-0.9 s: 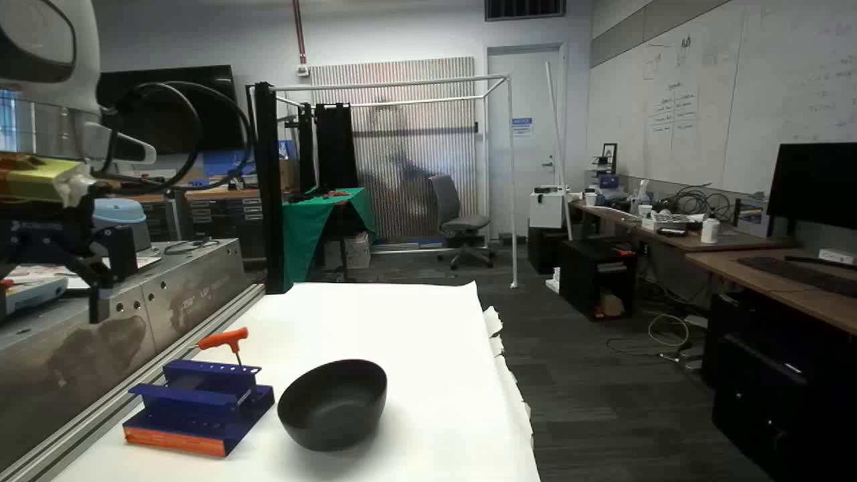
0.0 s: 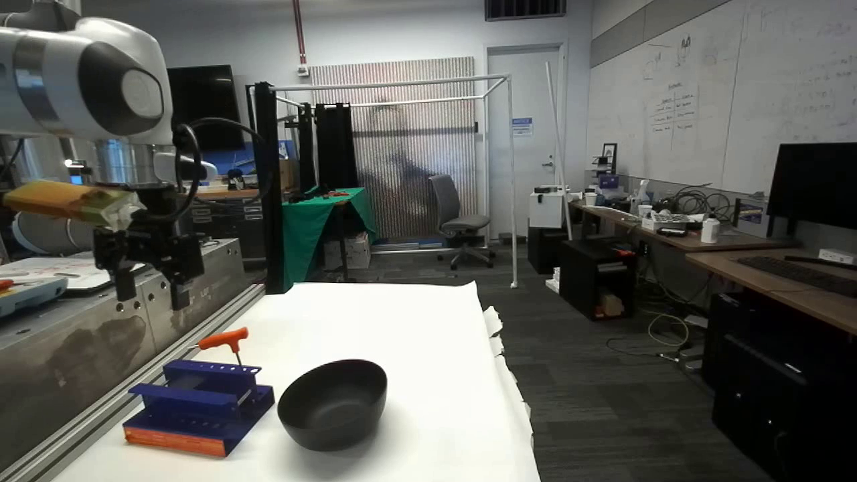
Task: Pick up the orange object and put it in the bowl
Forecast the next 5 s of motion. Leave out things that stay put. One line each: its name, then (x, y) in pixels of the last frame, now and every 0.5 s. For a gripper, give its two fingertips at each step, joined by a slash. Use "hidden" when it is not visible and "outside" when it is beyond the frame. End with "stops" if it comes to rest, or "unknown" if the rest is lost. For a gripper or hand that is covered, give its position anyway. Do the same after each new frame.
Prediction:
orange T-handle hex key: (230, 348) (230, 348) (230, 349) (225, 345) (202, 301) (233, 289) (253, 333) (268, 390) (274, 424) stops
gripper: (180, 307)/(128, 300) (220, 325)/(188, 314) (235, 340)/(217, 331) (231, 345)/(225, 342) (206, 300)/(200, 298) (231, 267)/(227, 268) (277, 334)/(273, 335) (297, 353)/(290, 354) (271, 339)/(249, 332) (238, 320)/(208, 306) (240, 327)/(210, 314)

